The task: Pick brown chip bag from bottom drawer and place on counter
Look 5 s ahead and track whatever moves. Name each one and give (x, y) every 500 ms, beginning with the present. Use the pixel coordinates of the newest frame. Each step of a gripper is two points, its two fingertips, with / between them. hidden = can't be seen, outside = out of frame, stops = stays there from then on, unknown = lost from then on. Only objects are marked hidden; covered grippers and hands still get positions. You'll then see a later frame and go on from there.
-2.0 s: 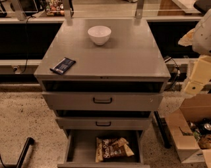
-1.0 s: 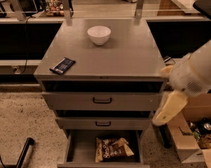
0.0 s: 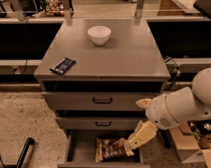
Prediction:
robot gripper with yellow fingers: (127, 147)/(136, 103) (137, 144)/(152, 108) (142, 149)/(155, 114) (147, 153)/(159, 120) (140, 156)/(151, 125) (126, 158)/(137, 129) (118, 162)/(129, 134) (118, 161)/(129, 134) (119, 162)/(130, 137) (119, 163)/(130, 138) (117, 161)/(128, 138)

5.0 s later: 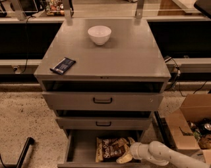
brown chip bag: (113, 149) (113, 149) (112, 149) (115, 149) (118, 147) (119, 146) (123, 145) (133, 137) (147, 122) (144, 121) (141, 118)
robot gripper with yellow fingers: (117, 161)/(128, 138) (117, 157)/(128, 138) (119, 152)/(125, 141) (120, 147)/(122, 142) (120, 143)/(122, 140) (124, 140)/(125, 137) (130, 138)/(130, 136) (140, 127)/(141, 124) (155, 111)/(155, 108) (154, 110)/(154, 107) (152, 108)/(152, 105)

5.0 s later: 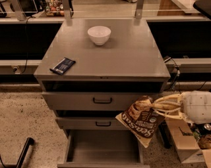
brown chip bag: (141, 118) (152, 106) (163, 89) (163, 64) (143, 44) (122, 37) (114, 44) (116, 40) (123, 39) (125, 38) (128, 31)
robot gripper with yellow fingers: (152, 108)/(152, 105) (165, 93)/(164, 89) (176, 70)/(176, 64) (177, 38)/(177, 30) (154, 14)/(155, 9) (130, 6)/(130, 3) (119, 18)/(118, 11) (119, 15)/(119, 8) (123, 16)/(124, 10) (127, 17)/(129, 11) (131, 11)/(134, 6)

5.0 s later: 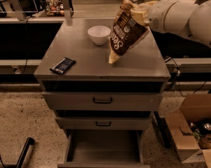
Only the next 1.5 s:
brown chip bag: (128, 31) (130, 29) (137, 39) (144, 50)
robot gripper with yellow fingers: (131, 11)/(134, 6) (133, 10)/(137, 4) (131, 12)/(141, 2) (127, 15)/(144, 1)

